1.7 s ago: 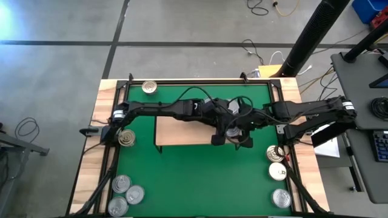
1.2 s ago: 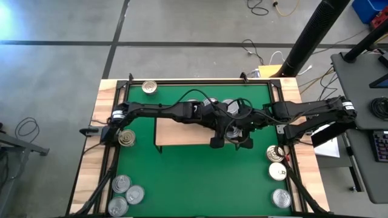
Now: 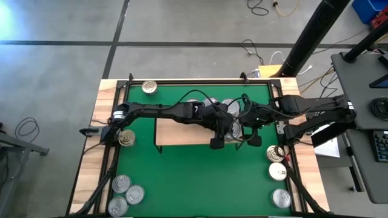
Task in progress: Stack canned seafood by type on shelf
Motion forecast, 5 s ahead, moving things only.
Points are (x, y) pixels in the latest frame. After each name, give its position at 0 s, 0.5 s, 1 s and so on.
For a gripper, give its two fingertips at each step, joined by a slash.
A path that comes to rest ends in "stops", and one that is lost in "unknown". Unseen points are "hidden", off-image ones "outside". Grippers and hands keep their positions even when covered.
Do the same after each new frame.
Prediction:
wide gold pull-tab can: (275, 154) (275, 154) (275, 154) hidden hidden hidden hidden hidden hidden (245, 180) (237, 186)
robot's left gripper: (232, 132)/(232, 132) (244, 123)/(244, 123) (228, 140)/(228, 140) (214, 149)/(214, 149) (208, 163)/(208, 163) (185, 168)/(185, 168) (168, 174)/(168, 174) (163, 182)/(163, 182) (162, 189)/(162, 189) (164, 194)/(164, 194) (169, 208)/(169, 208)
robot's right gripper: (239, 138)/(239, 121) (246, 135)/(248, 119) (253, 151)/(259, 137) (256, 161)/(265, 150) (266, 153)/(269, 147) (272, 149)/(272, 149) (275, 150)/(275, 150) (274, 152)/(274, 152) (256, 170)/(256, 170) (255, 177)/(255, 176) (263, 172)/(263, 172)

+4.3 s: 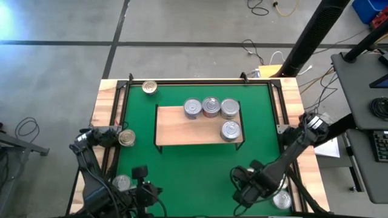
wide gold pull-tab can: (248, 177) (240, 184) (233, 191) (221, 190) (208, 187) (196, 184) (187, 181) (181, 179) (179, 179) (182, 180) (185, 180)
robot's left gripper: (162, 190)/(162, 190) (170, 205)/(170, 205) (177, 204)/(177, 204) (181, 202)/(181, 202) (174, 198)/(174, 205) (170, 192)/(170, 204) (164, 183)/(163, 195) (161, 178)/(159, 189) (163, 174)/(161, 185) (172, 181)/(170, 192) (170, 181)/(169, 192)
robot's right gripper: (242, 184)/(242, 184) (266, 169)/(266, 169) (241, 184)/(241, 184) (250, 193)/(250, 192) (223, 193)/(223, 193) (222, 191)/(222, 191) (208, 188)/(208, 188) (196, 183)/(196, 183) (193, 185)/(193, 185) (200, 190)/(200, 190) (209, 195)/(209, 195)

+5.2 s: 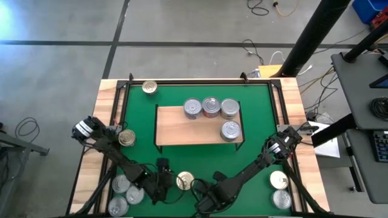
wide gold pull-tab can: (185, 180) (187, 182) (187, 182) (187, 182) (187, 182) (188, 183) (190, 185) (191, 186) (193, 190) stops
robot's left gripper: (173, 174)/(172, 185) (176, 185)/(174, 197) (177, 178)/(175, 189) (178, 174)/(176, 187) (180, 174)/(176, 189) (187, 176)/(183, 192) (191, 182)/(188, 198) (190, 183)/(187, 198) (190, 183)/(187, 201) (195, 185)/(192, 203) (198, 188)/(195, 206)
robot's right gripper: (207, 194)/(207, 194) (208, 196)/(208, 196) (204, 190)/(204, 190) (201, 189)/(201, 189) (199, 188)/(200, 188) (197, 183)/(197, 183) (199, 185)/(199, 185) (204, 186)/(204, 186) (213, 192)/(213, 192) (203, 189)/(203, 189) (201, 187)/(201, 187)

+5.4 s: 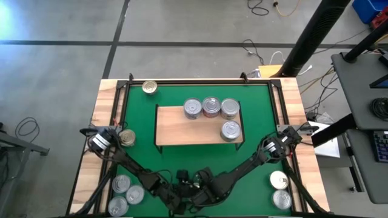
wide gold pull-tab can: (193, 189) (188, 185) (184, 167) (182, 147) (181, 137) hidden hidden hidden (179, 131) (178, 129) (176, 124)
robot's left gripper: (195, 186)/(193, 203) (188, 181)/(186, 199) (184, 157)/(185, 176) (180, 139)/(184, 156) (181, 129)/(187, 146) (180, 123)/(187, 139) (176, 125)/(182, 141) (169, 123)/(174, 136) (176, 134)/(176, 137) (180, 132)/(180, 132) (174, 122)/(174, 122)
robot's right gripper: (206, 186)/(206, 186) (209, 185)/(209, 184) (197, 181)/(197, 181) (185, 160)/(185, 160) (183, 136)/(183, 136) (182, 128)/(182, 128) (184, 131)/(184, 131) (175, 128)/(175, 128) (184, 119)/(184, 118) (195, 122)/(195, 122) (197, 134)/(197, 134)

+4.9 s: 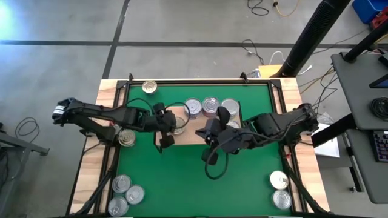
wide gold pull-tab can: (176, 126) (174, 116) stops
gold pull-tab can: (150, 88) (150, 88) (150, 88) (150, 88) (150, 88) (150, 88) (150, 88) (149, 89) (145, 102) (142, 121) (143, 135)
robot's left gripper: (175, 125)/(175, 125) (172, 115)/(172, 115) (172, 111)/(172, 111) (157, 89)/(157, 89) (144, 77)/(144, 77) (145, 79)/(146, 79) (146, 80)/(146, 80) (149, 87)/(149, 87) (146, 102)/(146, 101) (141, 122)/(141, 122) (139, 137)/(139, 137)
robot's right gripper: (196, 132)/(196, 132) (199, 144)/(199, 144) (200, 147)/(200, 146) (200, 147)/(200, 146) (200, 147)/(200, 147) (201, 154)/(201, 154) (207, 147)/(207, 146) (203, 126)/(203, 126) (204, 133)/(204, 133) (210, 154)/(210, 154) (211, 158)/(211, 158)

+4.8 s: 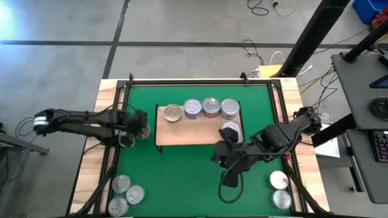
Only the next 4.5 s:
gold pull-tab can: (142, 131) (144, 142) (147, 154) (147, 162) (146, 165) (150, 167) (164, 177) stops
gold ridged-lid can: (127, 139) hidden hidden hidden (123, 168) stops
robot's left gripper: (141, 131)/(141, 131) (137, 149)/(137, 148) (136, 159)/(136, 159) (161, 179)/(161, 179) (151, 169)/(151, 169) (141, 166)/(141, 166) (167, 183)/(167, 183) (153, 176)/(153, 176) (144, 174)/(145, 179) (143, 172)/(143, 181)
robot's right gripper: (212, 160)/(212, 160) (205, 155)/(205, 155) (200, 173)/(200, 172) (193, 169)/(193, 169) (193, 169)/(193, 169) (195, 169)/(195, 168) (195, 169)/(195, 168) (192, 174)/(192, 173) (187, 183)/(189, 178) (180, 195)/(186, 178)

